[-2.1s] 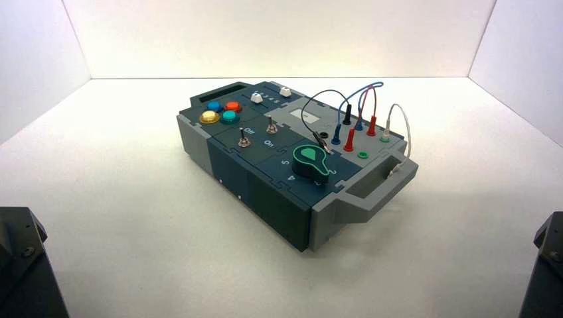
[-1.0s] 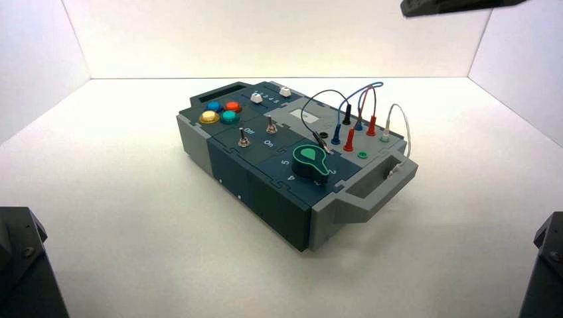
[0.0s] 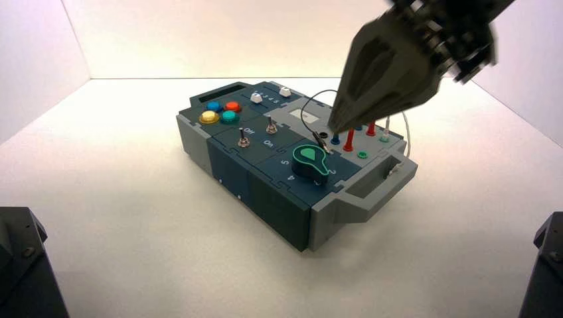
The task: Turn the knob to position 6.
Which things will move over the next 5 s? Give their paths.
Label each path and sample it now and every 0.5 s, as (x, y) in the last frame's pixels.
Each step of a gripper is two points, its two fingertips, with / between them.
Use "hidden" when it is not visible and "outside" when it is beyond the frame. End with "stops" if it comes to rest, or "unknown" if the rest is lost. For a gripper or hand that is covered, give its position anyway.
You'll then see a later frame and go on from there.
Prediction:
robot's right gripper: (342, 125)/(342, 125) (336, 172)/(336, 172) (322, 178)/(322, 178) (315, 183)/(315, 183) (317, 179)/(317, 179) (316, 178)/(316, 178) (319, 180)/(319, 180) (329, 168)/(329, 168) (332, 168)/(333, 168) (336, 158)/(336, 158) (331, 158)/(331, 158)

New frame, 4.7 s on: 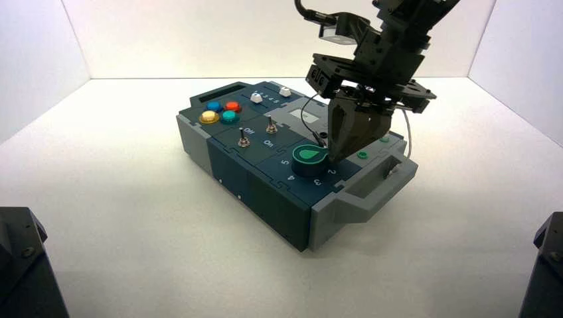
robot's right gripper: (334, 157)/(334, 157) (330, 157)/(330, 157) (331, 150)/(331, 150) (326, 148)/(327, 148) (322, 145)/(322, 145) (317, 142)/(317, 142) (313, 138)/(313, 138) (311, 138)/(311, 138) (307, 133)/(307, 133) stops

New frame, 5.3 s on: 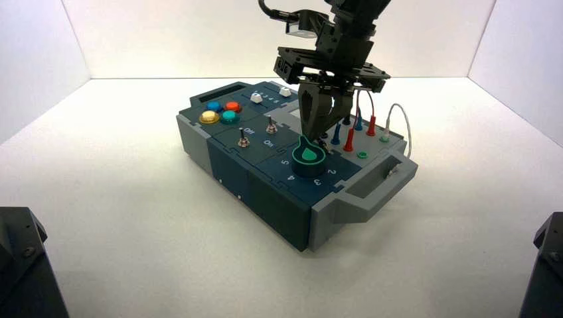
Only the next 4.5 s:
robot's right gripper: (307, 137)/(307, 137) (303, 131)/(303, 131) (303, 133)/(303, 133) (302, 132)/(302, 132) (301, 134)/(301, 134) (302, 123)/(302, 123) (311, 118)/(311, 118) (329, 105)/(330, 105) (344, 95)/(344, 95) (350, 122)/(350, 122)

